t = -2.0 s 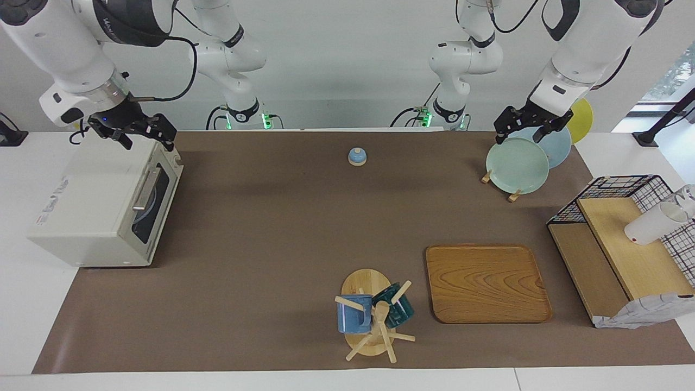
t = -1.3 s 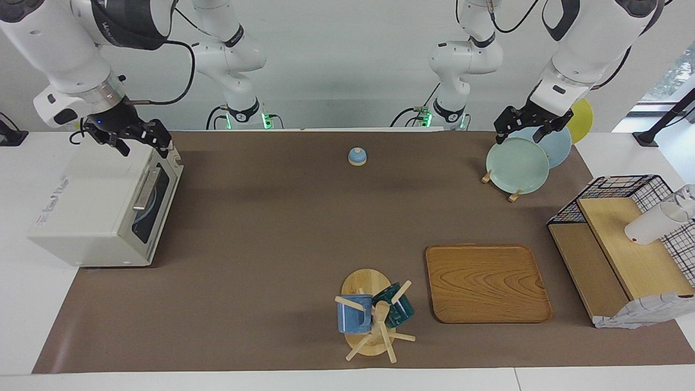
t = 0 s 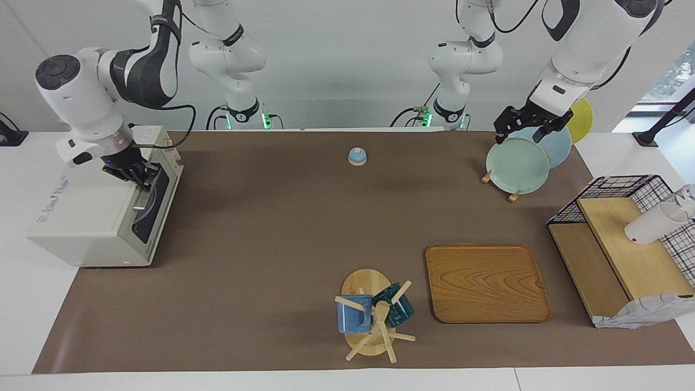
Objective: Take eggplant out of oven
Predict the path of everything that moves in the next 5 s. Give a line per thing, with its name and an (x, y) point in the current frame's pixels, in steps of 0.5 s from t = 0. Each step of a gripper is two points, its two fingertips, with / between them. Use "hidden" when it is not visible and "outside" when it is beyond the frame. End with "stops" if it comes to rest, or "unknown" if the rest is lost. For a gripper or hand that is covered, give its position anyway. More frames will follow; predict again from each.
oven door: (153, 205) (157, 205) (176, 210) (186, 216) stops
light blue plate: hidden (139, 203) (142, 203) (147, 203) (151, 204) (154, 204) (154, 204) (161, 205) (212, 208) (299, 201) (344, 212)
dark purple eggplant: hidden hidden hidden (143, 205) (148, 205) (148, 205) (148, 205) (155, 207) (202, 209) (291, 201) (337, 211)
robot's left gripper: (501, 141)/(535, 139) (501, 141)/(535, 139) (501, 141)/(536, 139) (501, 141)/(536, 139) (503, 144)/(538, 141) (503, 144)/(538, 141) (503, 144)/(538, 141) (503, 144)/(538, 142) (503, 144)/(538, 142) (515, 144)/(550, 142) (518, 145)/(552, 144)
robot's right gripper: (147, 188)/(147, 188) (159, 192)/(159, 192) (201, 213)/(201, 213) (217, 230)/(218, 230) (226, 233)/(230, 234) (173, 204)/(193, 207) (173, 212)/(189, 215) (188, 210)/(191, 210) (242, 201)/(243, 201) (340, 201)/(341, 201) (382, 211)/(383, 211)

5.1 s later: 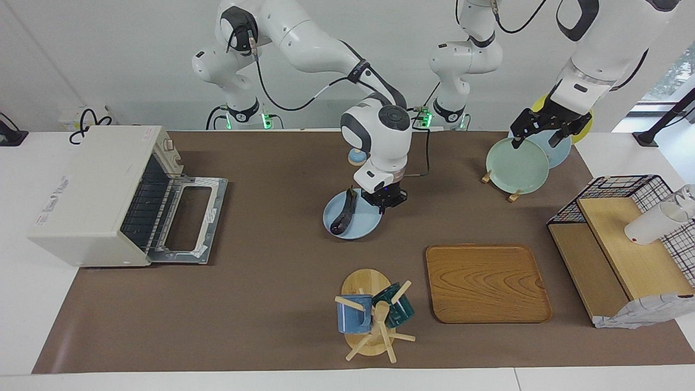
oven door: (190, 219) (190, 219) (190, 219) (190, 219) (186, 217) (181, 214) (157, 206) stops
dark purple eggplant: (344, 213) (351, 216) (341, 212) (341, 212) (341, 212) (341, 212) (341, 214) (387, 222) (457, 246) (483, 275) (482, 283)
robot's left gripper: (517, 146)/(552, 144) (510, 149)/(545, 149) (433, 176)/(466, 180) (356, 188)/(386, 195) (331, 197)/(359, 205) (329, 204)/(355, 211) (338, 209)/(346, 212) (377, 215)/(386, 216) (456, 233)/(465, 233) (478, 272)/(487, 271) (478, 272)/(500, 270)
robot's right gripper: (381, 213)/(382, 213) (365, 208)/(380, 209) (268, 213)/(269, 213) (226, 221)/(226, 221) (226, 222)/(226, 222) (216, 215)/(216, 215) (127, 183)/(128, 183) (156, 165)/(183, 160) (149, 164)/(188, 158) (139, 166)/(179, 162) (129, 163)/(169, 160)

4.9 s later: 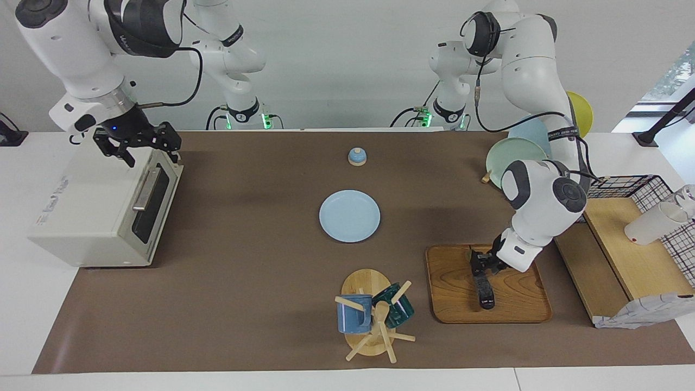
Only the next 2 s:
robot's left gripper: (477, 274)/(493, 273) (500, 241)/(531, 238) (521, 161)/(556, 158) (507, 150)/(540, 147) (513, 141)/(547, 138)

